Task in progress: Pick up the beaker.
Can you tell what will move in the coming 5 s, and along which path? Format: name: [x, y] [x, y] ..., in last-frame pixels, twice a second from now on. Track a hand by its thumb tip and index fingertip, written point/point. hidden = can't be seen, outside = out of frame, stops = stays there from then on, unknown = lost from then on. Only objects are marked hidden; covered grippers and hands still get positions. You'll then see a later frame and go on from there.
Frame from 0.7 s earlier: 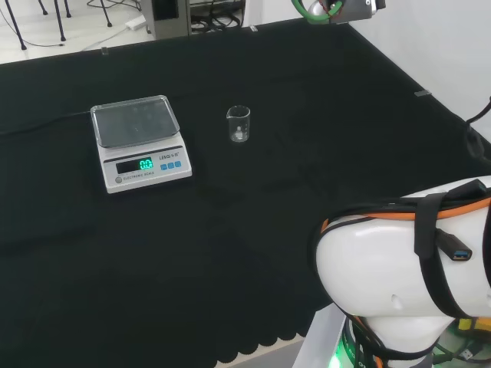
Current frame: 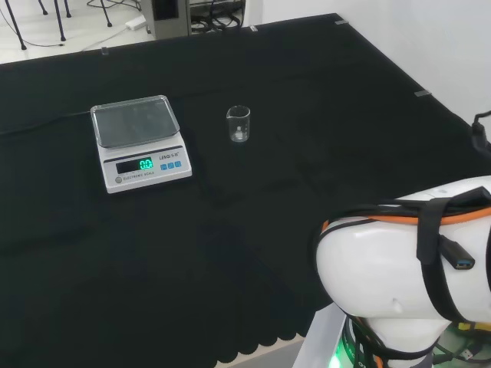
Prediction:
white robot hand: outside outside [234, 17]/[241, 0] [231, 36]/[236, 4] [220, 66]/[222, 20] [207, 82]/[204, 38] [207, 87]/[202, 50] [222, 91]/[219, 60] [229, 95]/[227, 65] [229, 103]/[227, 74] [224, 116]/[221, 84]

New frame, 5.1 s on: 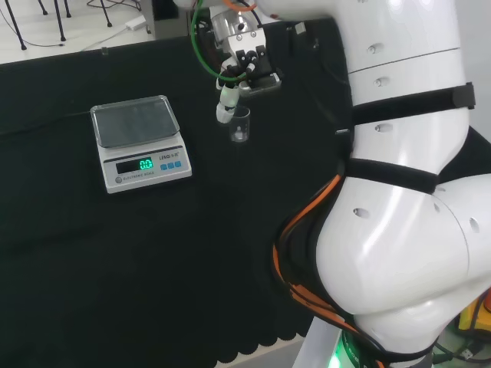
small glass beaker: [239, 124] [239, 124] [239, 124] [239, 124] [239, 124] [239, 126] [240, 130] [241, 130] [242, 126] [242, 119] [242, 112]
white robot hand: [222, 119]/[219, 87] [223, 126]/[220, 94] [224, 126]/[221, 94] [225, 126]/[223, 93] [225, 129]/[222, 99] [228, 134]/[222, 109] [232, 134]/[226, 117] [233, 131]/[230, 118] [233, 127]/[231, 114] [233, 120]/[231, 107] [233, 113]/[230, 100]

